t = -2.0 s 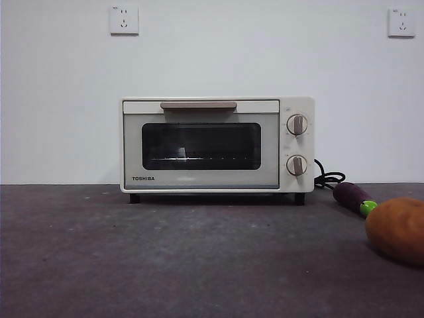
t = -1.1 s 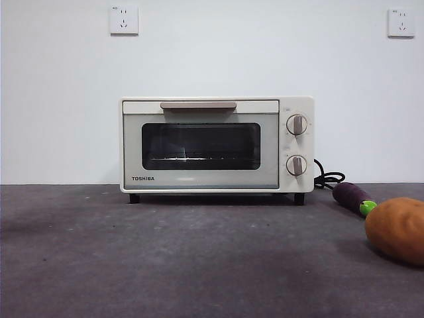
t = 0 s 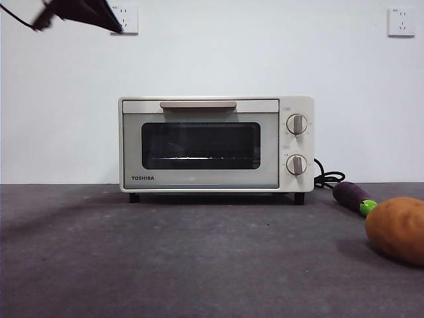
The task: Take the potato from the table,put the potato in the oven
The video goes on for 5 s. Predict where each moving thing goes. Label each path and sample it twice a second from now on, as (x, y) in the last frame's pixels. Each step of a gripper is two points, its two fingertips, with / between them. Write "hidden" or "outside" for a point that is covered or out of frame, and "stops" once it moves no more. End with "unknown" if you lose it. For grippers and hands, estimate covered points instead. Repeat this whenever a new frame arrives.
oven door with glass window: (201, 144) (201, 144) (201, 144) (200, 144) (200, 146) (198, 153) (197, 163) (197, 179) (196, 191) stops
left gripper: (120, 32)/(122, 30) (158, 64)/(160, 62) (175, 96)/(178, 94) (178, 103)/(181, 101) (172, 111)/(175, 110) (168, 128)/(172, 127) (176, 154)/(180, 153) (181, 179)/(186, 178) (175, 117)/(179, 116) (176, 28)/(180, 28) outside

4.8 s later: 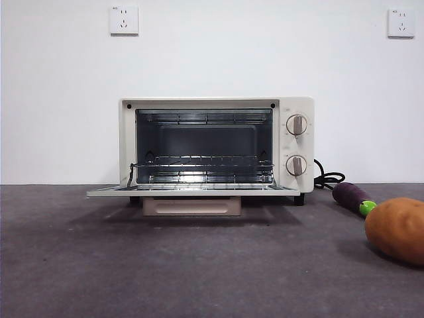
orange-brown potato: (405, 231) (405, 231) (405, 231) (405, 229) (376, 178) (301, 104) (236, 115) (212, 135) (207, 143) (205, 145) (202, 146)
right gripper: outside (345, 109)/(417, 119) (350, 185)/(422, 190) (364, 221)/(423, 223) (343, 182)/(400, 177) (271, 103)/(330, 98) (213, 111)/(258, 115) (193, 131)/(230, 136) (189, 138)/(223, 144) (187, 141)/(223, 151) (184, 138)/(227, 151)

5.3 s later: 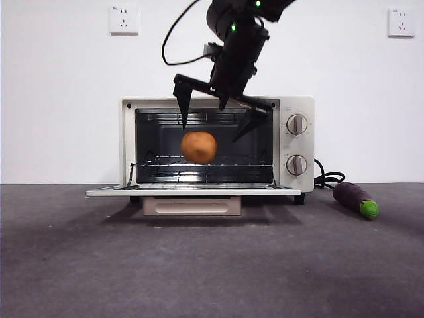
oven door with glass window: (196, 191) (196, 191) (196, 191) (196, 191) (196, 191) (196, 191) (196, 191) (196, 191) (196, 190) (196, 183) (197, 171)
left gripper: outside outside outside (42, 34)/(48, 32) (48, 72)/(54, 69) (59, 138)/(63, 135) (67, 194)/(72, 191) (79, 205)/(84, 203) (85, 205)/(88, 202) (91, 194)/(94, 190) (98, 176)/(101, 173)
right gripper: (184, 129)/(233, 142) (181, 108)/(237, 119) outside outside outside outside outside outside outside outside outside

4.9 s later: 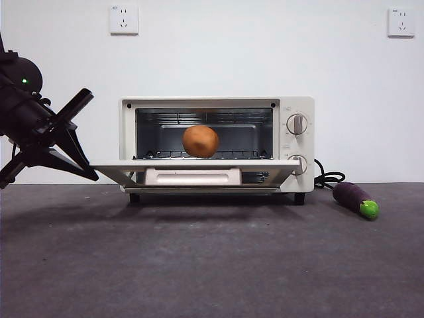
oven door with glass window: (197, 174) (198, 159) (199, 151) (200, 145) stops
left gripper: (95, 180)/(98, 178) (109, 157)/(111, 155) (117, 143)/(119, 141) (121, 129)/(123, 127) (128, 113)/(129, 110) (87, 52)/(89, 49) outside outside outside outside outside

